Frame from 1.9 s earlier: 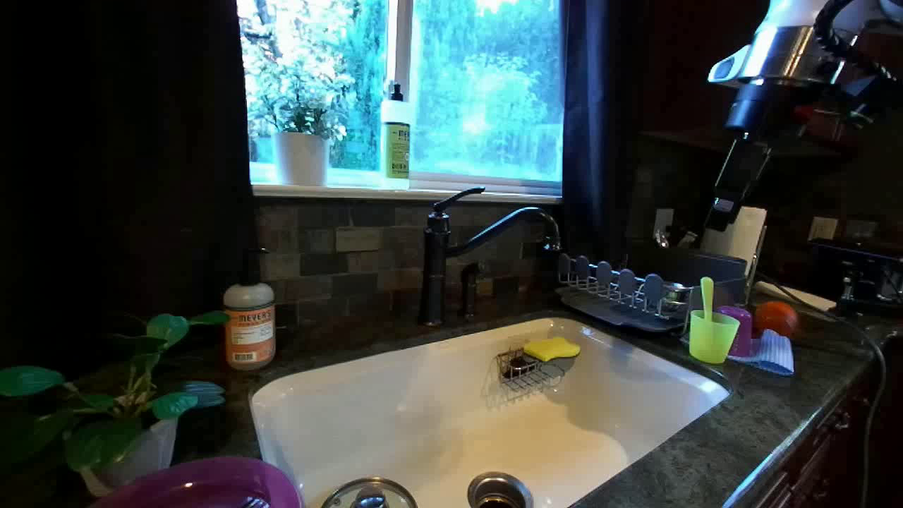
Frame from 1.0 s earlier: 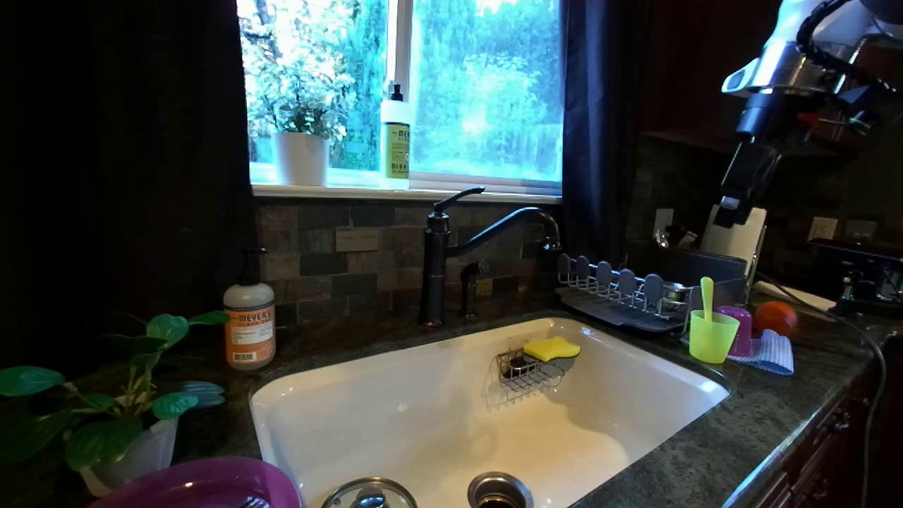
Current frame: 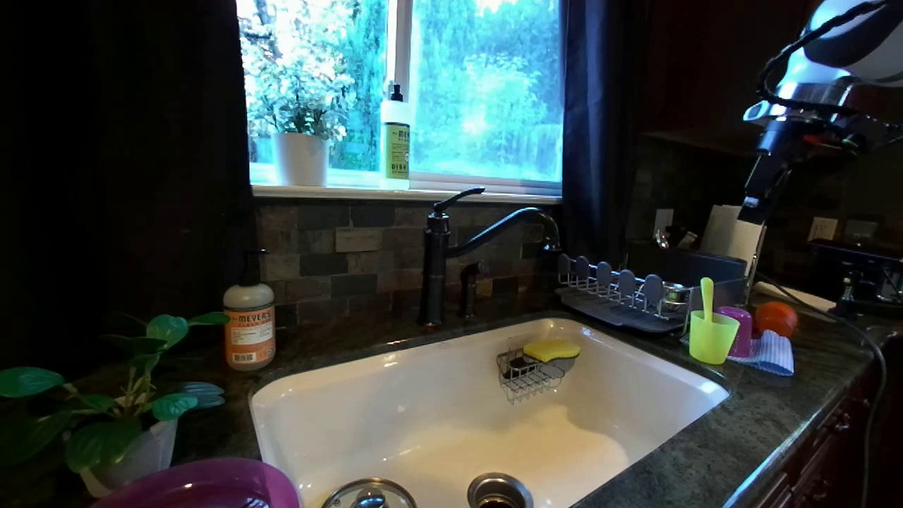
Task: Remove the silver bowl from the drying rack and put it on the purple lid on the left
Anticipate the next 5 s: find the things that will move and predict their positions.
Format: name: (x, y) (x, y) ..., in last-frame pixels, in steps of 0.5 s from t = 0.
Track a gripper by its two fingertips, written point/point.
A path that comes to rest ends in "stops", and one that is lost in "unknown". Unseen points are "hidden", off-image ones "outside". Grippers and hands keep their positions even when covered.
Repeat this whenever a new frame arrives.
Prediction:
silver bowl: (666, 298) (666, 298) (666, 298) (666, 298) (666, 298) (666, 298) (666, 298) (666, 298) (660, 293) (652, 287) (638, 255)
robot gripper: (755, 223)/(744, 219) (757, 222)/(750, 218) (752, 229)/(743, 225) (744, 236)/(734, 231) (736, 238)/(727, 234) (702, 247)/(695, 242) (665, 263)/(660, 259) (670, 271)/(664, 268) (665, 272)/(659, 269) (656, 271)/(651, 268) (639, 242)/(635, 240)

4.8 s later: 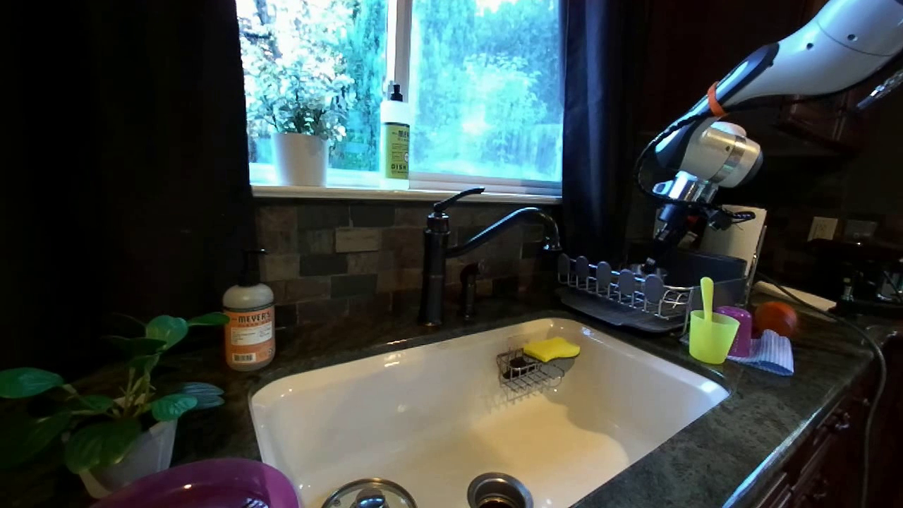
silver bowl: (648, 284) (623, 212) (598, 140) (581, 152) (590, 151) (533, 155) (476, 159) (430, 172) (408, 202) (335, 298) (263, 393)
robot gripper: (650, 271)/(646, 268) (621, 200)/(617, 197) (593, 128)/(588, 126) (566, 134)/(562, 130) (573, 131)/(567, 127) (513, 129)/(506, 124) (452, 126)/(445, 122) (406, 135)/(398, 131) (389, 168)/(382, 164) (332, 265)/(332, 261) (275, 362)/(281, 358)

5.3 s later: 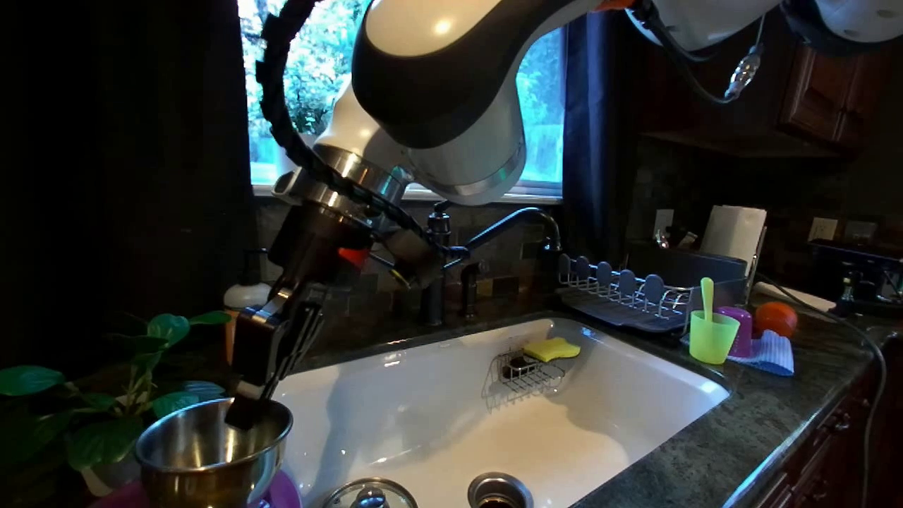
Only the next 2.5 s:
silver bowl: (214, 457) (208, 475) (202, 492) (195, 504) stops
robot gripper: (237, 426)/(247, 423) (227, 457)/(237, 455) (217, 488)/(228, 487) (206, 507)/(217, 507) (202, 507)/(217, 507) (202, 505)/(230, 502)

